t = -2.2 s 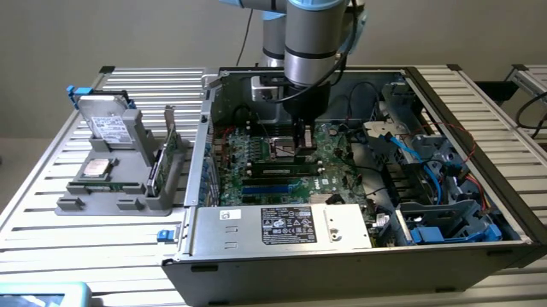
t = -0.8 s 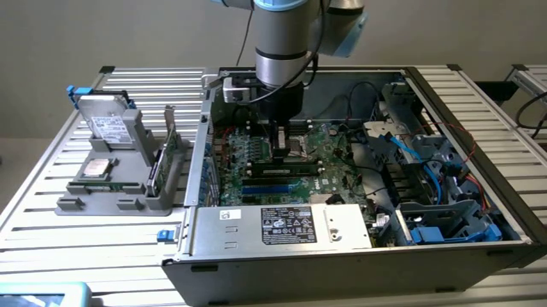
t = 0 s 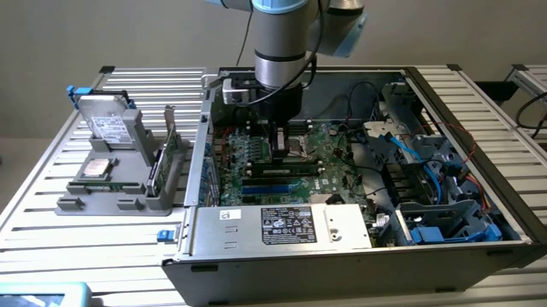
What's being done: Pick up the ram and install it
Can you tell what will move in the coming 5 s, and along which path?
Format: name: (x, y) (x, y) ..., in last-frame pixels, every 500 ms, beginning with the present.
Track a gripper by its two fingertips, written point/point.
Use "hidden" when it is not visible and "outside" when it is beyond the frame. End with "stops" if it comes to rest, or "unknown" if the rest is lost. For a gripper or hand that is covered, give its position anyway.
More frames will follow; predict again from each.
gripper: (277, 164)/(277, 164) (276, 165)/(276, 165) (276, 166)/(276, 166) (277, 164)/(277, 164) (279, 163)/(279, 163) (284, 161)/(284, 162) (289, 159)/(289, 159) stops

